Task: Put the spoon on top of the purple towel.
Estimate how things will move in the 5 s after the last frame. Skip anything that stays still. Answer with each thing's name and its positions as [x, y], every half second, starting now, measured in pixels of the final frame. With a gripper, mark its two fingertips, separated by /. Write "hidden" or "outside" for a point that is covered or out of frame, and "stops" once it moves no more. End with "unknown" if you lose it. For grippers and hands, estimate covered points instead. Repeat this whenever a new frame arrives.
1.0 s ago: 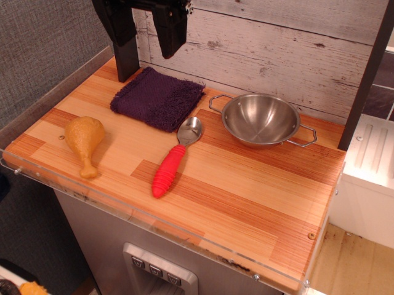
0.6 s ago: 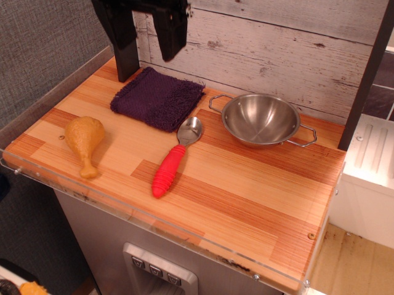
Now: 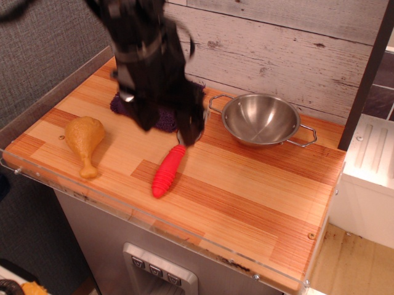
red-handled metal spoon: [176, 157] [176, 157] [176, 157] [172, 149] [174, 111] [144, 69] [132, 74] [138, 85] [143, 93] stops
black robot gripper: [146, 130]/[189, 145] [142, 158]/[183, 175] [140, 164]/[180, 178] [152, 163]/[174, 171] [150, 125]/[172, 132] [121, 80]/[143, 87] [110, 84]/[130, 90] [116, 92]/[140, 97] [121, 93]/[152, 98] [122, 73]/[160, 80] [130, 68]/[174, 78]

